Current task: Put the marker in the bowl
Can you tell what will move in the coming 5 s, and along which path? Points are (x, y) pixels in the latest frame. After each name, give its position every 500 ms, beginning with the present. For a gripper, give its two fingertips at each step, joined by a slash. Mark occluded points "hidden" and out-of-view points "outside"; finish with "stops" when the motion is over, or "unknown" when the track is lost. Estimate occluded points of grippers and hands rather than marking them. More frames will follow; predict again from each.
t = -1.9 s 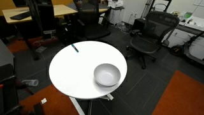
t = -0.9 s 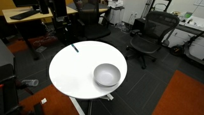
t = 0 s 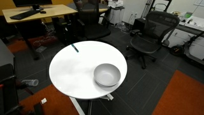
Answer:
gripper: outside outside outside/(48, 2) (64, 8)/(50, 11) (65, 18)/(52, 20) (66, 22)/(54, 24) (67, 24)/(55, 26) (71, 29)/(60, 32) (73, 32)/(63, 36) (75, 36)/(65, 39) (76, 40)/(67, 43)

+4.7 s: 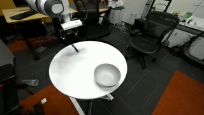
teal and black marker: (75, 48) (75, 48) (75, 48) (75, 48) (75, 48) (75, 48) (76, 49) (78, 50) (80, 52) (84, 56) (89, 60)
gripper: (75, 37)/(66, 41) (77, 41)/(68, 44) (78, 43)/(69, 46) (78, 45)/(70, 48) (78, 46)/(71, 48) (76, 47)/(74, 48) (76, 47)/(75, 48) (79, 48)/(77, 48) (81, 51)/(79, 51) (85, 57)/(82, 56) (89, 61)/(87, 60)

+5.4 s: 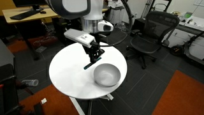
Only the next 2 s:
teal and black marker: (92, 63) (99, 69) (105, 74) (109, 78) (108, 77)
gripper: (94, 63)/(92, 62) (100, 65)/(98, 63) (104, 68)/(102, 67) (111, 67)/(102, 63) (116, 60)/(103, 54)

